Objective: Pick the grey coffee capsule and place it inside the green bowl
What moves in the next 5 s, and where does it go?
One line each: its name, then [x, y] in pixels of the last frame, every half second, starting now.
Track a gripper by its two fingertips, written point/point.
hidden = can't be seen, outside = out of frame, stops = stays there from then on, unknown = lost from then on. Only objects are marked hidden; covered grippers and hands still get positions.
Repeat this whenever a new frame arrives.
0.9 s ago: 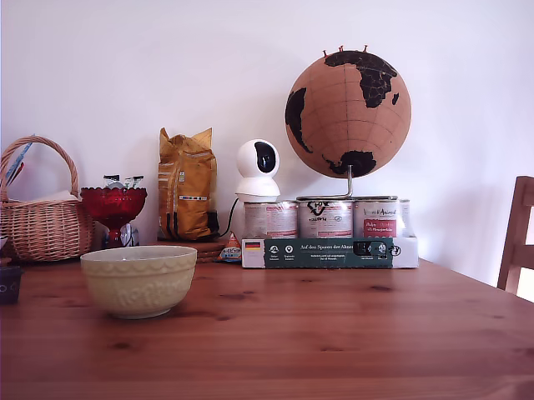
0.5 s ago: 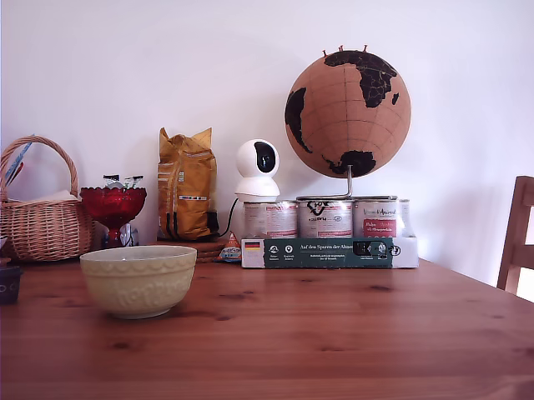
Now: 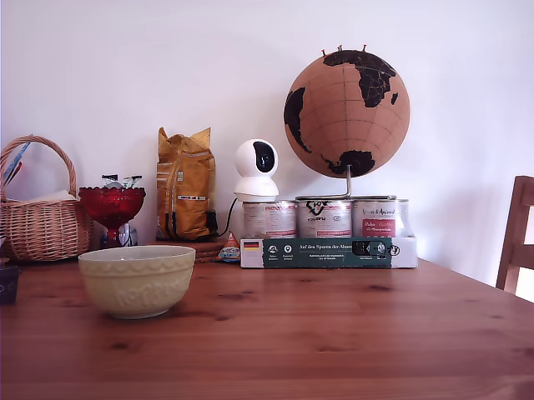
grey coffee capsule: [5, 285] [5, 285] [5, 285] [5, 285] [5, 285] [5, 284] [21, 265] [77, 200] [124, 224] hidden hidden
gripper: outside outside outside outside/[14, 234] outside/[24, 278] outside/[22, 279] [16, 267]/[41, 261] [77, 188]/[91, 175] [128, 209]/[145, 204] [129, 231]/[151, 229] [132, 187]/[153, 183]

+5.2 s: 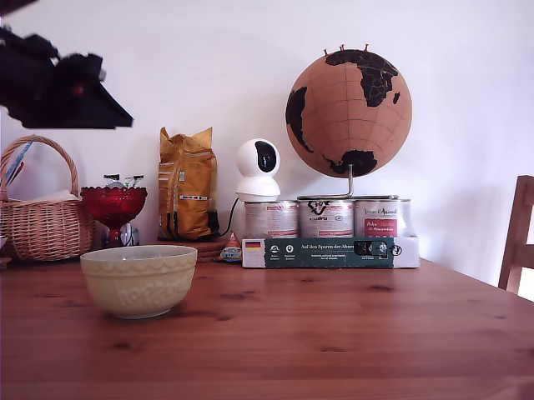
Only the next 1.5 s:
gripper: [118, 124]/[132, 121] [45, 85]/[46, 85] outside outside

